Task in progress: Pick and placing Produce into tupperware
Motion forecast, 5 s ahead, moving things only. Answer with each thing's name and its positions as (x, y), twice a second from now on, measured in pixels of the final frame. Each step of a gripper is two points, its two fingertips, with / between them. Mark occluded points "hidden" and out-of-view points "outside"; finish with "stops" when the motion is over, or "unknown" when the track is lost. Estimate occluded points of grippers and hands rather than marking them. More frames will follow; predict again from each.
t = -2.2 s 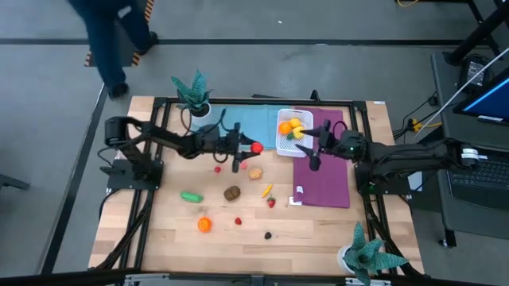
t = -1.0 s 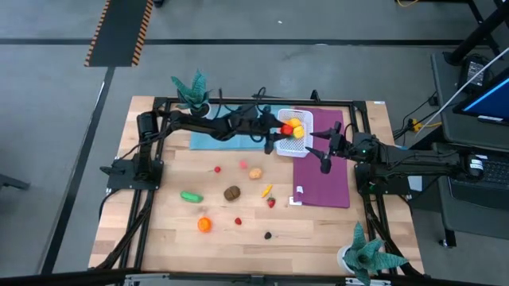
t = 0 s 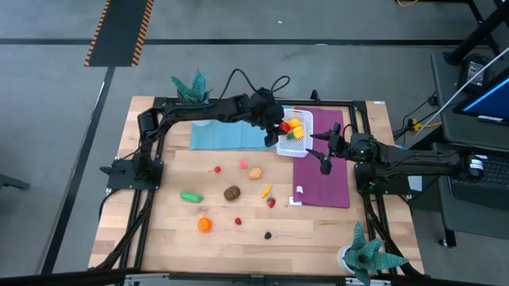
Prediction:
red toy tomato: (285, 127) (287, 131) (288, 132) (288, 133) (288, 135) (287, 144) stops
robot's left gripper: (285, 126)/(286, 133) (287, 130)/(288, 137) (289, 130)/(290, 137) (289, 131)/(289, 138) (288, 131)/(289, 139) (288, 127)/(290, 137) (282, 130)/(281, 140) (252, 139)/(252, 151) (226, 156)/(224, 167) (219, 159)/(217, 171) (219, 160)/(217, 171)
robot's right gripper: (306, 149)/(310, 136) (306, 149)/(310, 136) (306, 149)/(310, 136) (306, 149)/(310, 136) (306, 149)/(310, 136) (306, 149)/(310, 136) (306, 149)/(310, 136) (305, 149)/(309, 136) (301, 155)/(303, 141) (288, 167)/(288, 153) (283, 181)/(281, 167)

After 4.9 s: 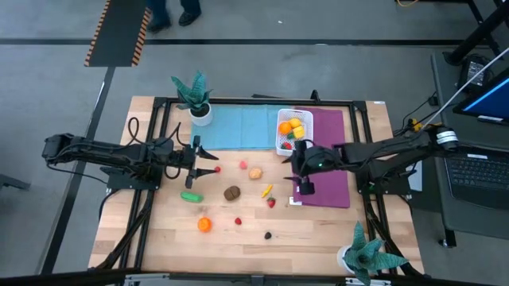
toy strawberry: (271, 202) (271, 202) (271, 202) (271, 202) (271, 202) (271, 202) hidden hidden hidden hidden (276, 168)
robot's right gripper: (284, 179)/(283, 164) (283, 187)/(280, 173) (282, 203)/(277, 189) (277, 212)/(272, 198) (277, 209)/(271, 198) (274, 208)/(267, 197) (274, 209)/(267, 199) (274, 208)/(269, 201) (271, 207)/(268, 200) (268, 206)/(265, 199) (270, 182)/(269, 175)

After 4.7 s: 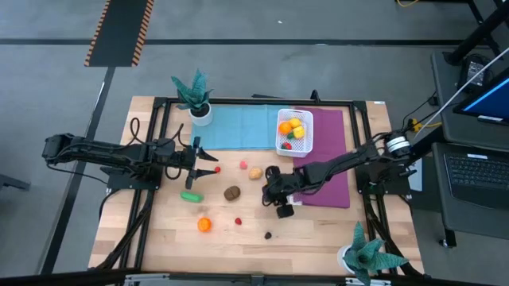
toy strawberry: hidden (276, 168) (279, 166) (284, 152) (289, 139) (292, 131) (293, 131) (294, 133) (291, 135) (289, 136) hidden
robot's left gripper: (219, 161)/(217, 172) (219, 161)/(217, 172) (220, 166)/(217, 177) (227, 150)/(228, 160) stops
robot's right gripper: (266, 201)/(264, 194) (274, 173)/(273, 166) (276, 170)/(276, 163) (281, 146)/(284, 140) (286, 136)/(291, 131) (288, 132)/(292, 128) (291, 134)/(295, 129) (295, 135)/(299, 130) (293, 139)/(296, 134) (291, 140)/(295, 135) (289, 142)/(295, 133)

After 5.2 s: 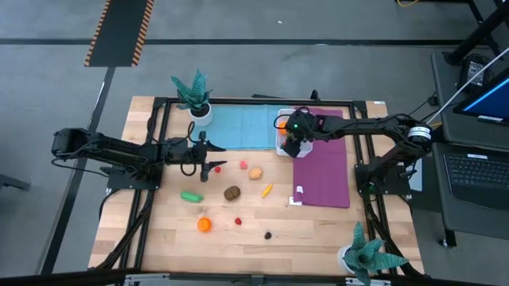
robot's left gripper: (227, 151)/(227, 161) (223, 151)/(223, 162) (214, 154)/(215, 163) (214, 154)/(215, 163) (207, 161)/(208, 169) (210, 162)/(211, 171) (211, 166)/(213, 174) (213, 167)/(215, 174) (213, 170)/(215, 175) (214, 172)/(214, 172) (217, 171)/(217, 171)
robot's right gripper: (287, 140)/(293, 131) (275, 136)/(280, 124) (268, 152)/(269, 138) (267, 158)/(267, 146) (262, 166)/(261, 153) stops

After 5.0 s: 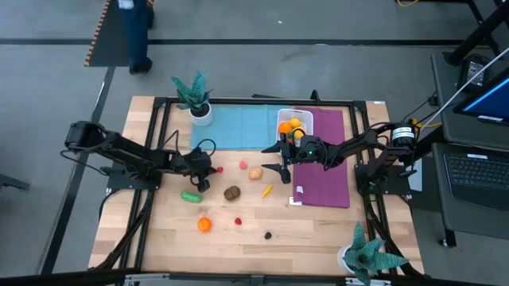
small red cherry: (220, 169) (225, 161) (222, 159) (222, 159) (230, 160) (241, 162) (253, 163) stops
robot's left gripper: (217, 171)/(217, 171) (224, 163)/(224, 163) (222, 161)/(222, 161) (221, 162)/(221, 162) (230, 162)/(230, 162) (247, 163)/(247, 163) (255, 165)/(255, 165) (255, 165)/(255, 165) (255, 165)/(255, 165) (255, 166)/(254, 167) (253, 165)/(253, 171)
robot's right gripper: (261, 165)/(261, 153) (261, 165)/(261, 153) (261, 165)/(261, 153) (261, 165)/(261, 152) (256, 164)/(254, 151) (251, 172)/(249, 158) (251, 173)/(249, 159) (252, 172)/(250, 161) stops

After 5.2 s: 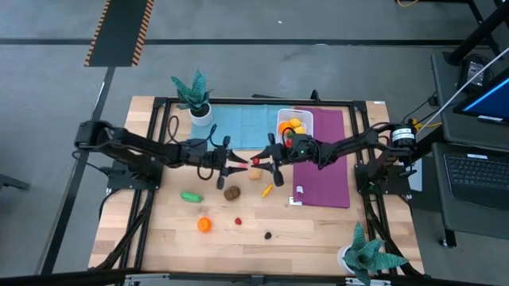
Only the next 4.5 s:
small red cherry: (255, 160) (264, 147) (273, 133) (282, 119) (293, 122) (297, 134) (298, 134) (296, 138) (295, 142) (294, 143)
robot's left gripper: (249, 163)/(248, 169) (239, 161)/(238, 166) (236, 158)/(236, 161) (236, 159)/(235, 161) (235, 160)/(235, 160) (235, 159)/(235, 161) (235, 159)/(235, 162) (235, 158)/(235, 162) (235, 161)/(235, 163) (235, 163)/(235, 164)
robot's right gripper: (251, 166)/(251, 160) (255, 154)/(255, 149) (265, 132)/(267, 128) (278, 120)/(281, 116) (291, 124)/(295, 120) (292, 138)/(294, 133) (295, 137)/(297, 133) (294, 142)/(296, 138) (296, 146)/(299, 142) (296, 148)/(300, 141)

